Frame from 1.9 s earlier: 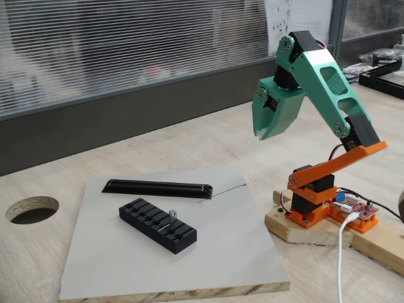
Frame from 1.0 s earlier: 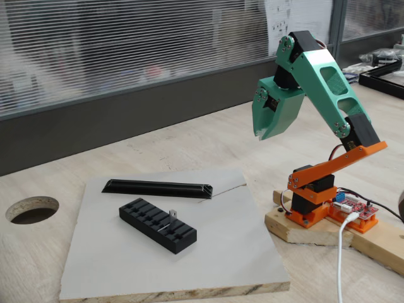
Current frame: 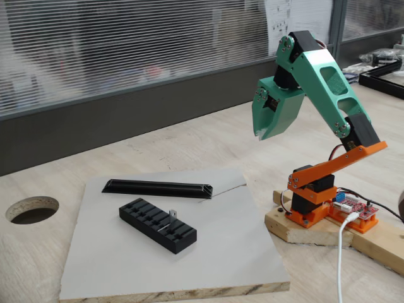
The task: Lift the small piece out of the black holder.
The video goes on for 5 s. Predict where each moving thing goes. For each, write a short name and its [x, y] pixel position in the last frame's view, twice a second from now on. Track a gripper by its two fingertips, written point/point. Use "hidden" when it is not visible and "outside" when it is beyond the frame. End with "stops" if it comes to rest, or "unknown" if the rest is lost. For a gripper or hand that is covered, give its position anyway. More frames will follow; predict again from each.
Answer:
gripper: [282, 144]/[280, 143] [262, 146]/[260, 145] [218, 167]/[217, 166] [217, 188]/[215, 186] [183, 200]/[178, 192] [182, 209]/[174, 199] [185, 217]/[177, 207] [194, 228]/[186, 219] [192, 228]/[184, 219] [192, 228]/[184, 219] [191, 224]/[182, 215]

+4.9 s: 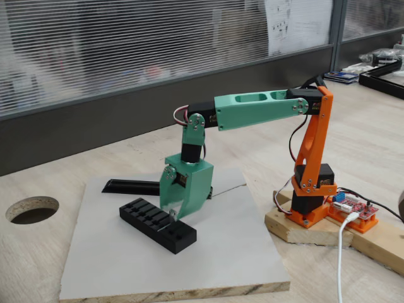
small metal bracket: [169, 223] [169, 223] [169, 223] [169, 223] [168, 222] [167, 221] [165, 220] [162, 204] [165, 156] [174, 120] [177, 112]
gripper: [191, 224]/[182, 215] [191, 224]/[182, 215] [191, 225]/[183, 215] [192, 227]/[184, 218] [192, 227]/[184, 218] [188, 226]/[187, 224] [187, 226]/[186, 225] [181, 209]/[180, 208] [176, 170]/[175, 169] [189, 125]/[189, 123] [190, 123]/[190, 122]

